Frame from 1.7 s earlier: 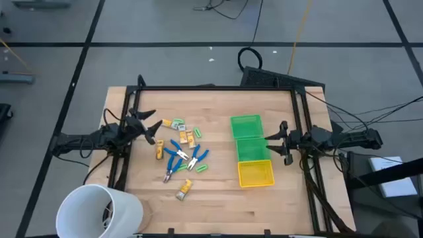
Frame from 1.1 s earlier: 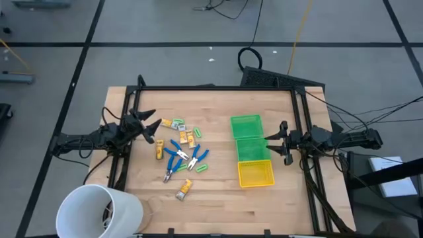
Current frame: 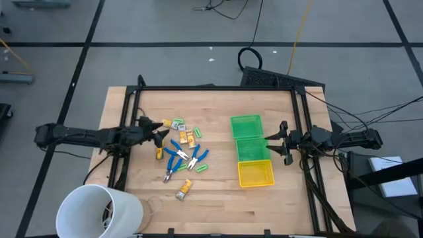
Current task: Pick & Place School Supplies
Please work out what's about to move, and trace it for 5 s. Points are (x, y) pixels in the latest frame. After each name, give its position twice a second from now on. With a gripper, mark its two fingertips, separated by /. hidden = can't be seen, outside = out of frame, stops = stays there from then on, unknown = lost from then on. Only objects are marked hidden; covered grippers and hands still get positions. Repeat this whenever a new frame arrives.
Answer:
yellow glue tube: (159, 149) (159, 149) hidden hidden hidden (162, 147) (163, 146) hidden (163, 144) (174, 135) (197, 131)
robot's left gripper: (164, 125)/(171, 131) (147, 144)/(158, 147) (156, 151)/(166, 154) (156, 147)/(166, 150) (150, 148)/(161, 149) (156, 148)/(167, 147) (154, 151)/(165, 152) (152, 150)/(163, 153) (156, 149)/(162, 151) (170, 139)/(173, 142) (196, 130)/(198, 135)

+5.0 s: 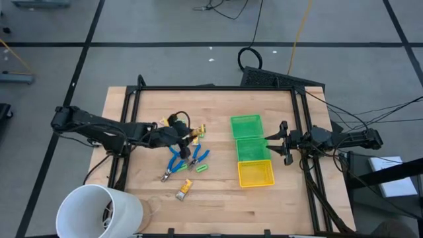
yellow glue tube: (197, 131) (201, 127) (205, 123) (209, 120) (213, 122) (213, 122) (217, 122) (226, 123) (235, 123) (240, 124) (239, 126)
robot's left gripper: (196, 130)/(198, 135) (204, 133)/(205, 139) (200, 120)/(200, 125) (206, 114)/(206, 118) (209, 115)/(210, 119) (210, 115)/(210, 120) (209, 116)/(210, 120) (209, 121)/(211, 129) (209, 122)/(213, 135) stops
robot's right gripper: (264, 148)/(263, 142) (267, 142)/(266, 136) (264, 132)/(265, 127) (234, 128)/(239, 120) (215, 125)/(219, 118) (213, 125)/(217, 120) (214, 125)/(215, 122) (215, 123)/(216, 122) (230, 122)/(231, 121) (246, 129)/(246, 128) (249, 125)/(250, 123)

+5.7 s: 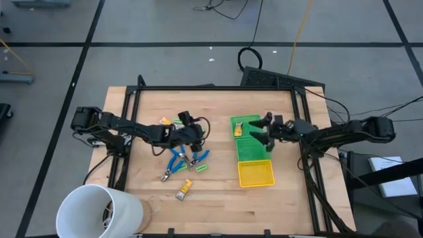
robot's left gripper: (201, 120)/(205, 131) (167, 112)/(174, 121) (159, 110)/(165, 118) (166, 133)/(171, 141) (166, 125)/(169, 135) (164, 122)/(165, 132) (164, 126)/(165, 136) (165, 127)/(167, 137) (161, 125)/(162, 135) (161, 129)/(161, 138) (164, 130)/(165, 134)
robot's right gripper: (249, 133)/(248, 124) (251, 145)/(248, 135) stops

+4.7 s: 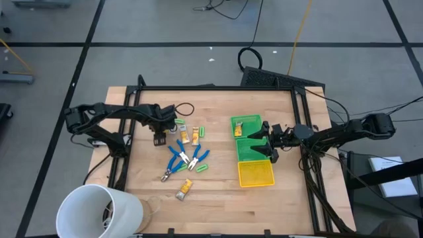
yellow glue tube: (171, 127) hidden hidden (207, 123) (209, 124) (212, 125) (215, 127) (218, 126) (221, 125) (225, 124) (234, 123)
robot's left gripper: (162, 131)/(162, 137) (165, 126)/(166, 130) (185, 114)/(185, 118) (203, 115)/(203, 120) (201, 116)/(200, 120) (206, 117)/(206, 120) (211, 121)/(210, 124) (210, 122)/(211, 127) (213, 123)/(215, 135) (216, 139)/(212, 155) (200, 123)/(199, 140)
robot's right gripper: (249, 146)/(247, 137) (249, 146)/(247, 137) (246, 134)/(248, 127) (229, 134)/(232, 128) (214, 131)/(218, 125) (214, 129)/(218, 123) (215, 129)/(218, 124) (215, 129)/(216, 128) (219, 127)/(219, 125) (229, 126)/(230, 124) (245, 133)/(245, 131)

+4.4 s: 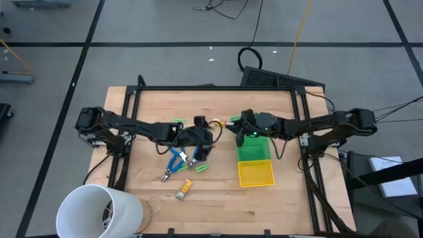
yellow glue tube: (223, 124) (232, 123) (242, 123) (250, 123) (249, 126) stops
robot's left gripper: (215, 131)/(215, 147) (205, 126)/(202, 143) (192, 116)/(193, 132) (193, 116)/(195, 132) (193, 117)/(195, 132) (193, 117)/(195, 132) (193, 117)/(195, 132) (193, 117)/(195, 132) (191, 123)/(194, 135) (183, 131)/(190, 139) (186, 138)/(192, 145)
robot's right gripper: (226, 126)/(227, 124) (243, 130)/(244, 128) (250, 131)/(250, 128) (254, 127)/(255, 125) (254, 130)/(255, 129) (255, 129)/(256, 127) (255, 128)/(256, 126) (253, 127)/(256, 122) (249, 136)/(250, 128) stops

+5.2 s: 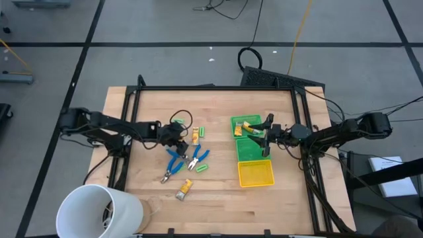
yellow glue tube: (183, 134) (180, 136) (178, 137) hidden hidden hidden hidden (187, 135) (193, 137) (199, 140) (202, 141)
robot's left gripper: (180, 141)/(186, 148) (167, 140)/(173, 143) (174, 141)/(180, 145) (172, 142)/(178, 147) (165, 135)/(171, 140) (168, 138)/(174, 143) (170, 138)/(174, 142) (182, 135)/(185, 141) (194, 139)/(196, 144) stops
robot's right gripper: (247, 135)/(248, 127) (246, 135)/(248, 127) (246, 135)/(248, 127) (246, 135)/(248, 127) (246, 135)/(248, 127) (246, 135)/(248, 127) (246, 135)/(248, 127) (245, 136)/(246, 129) (240, 141)/(241, 132) (228, 144)/(229, 136) (207, 147)/(209, 135)

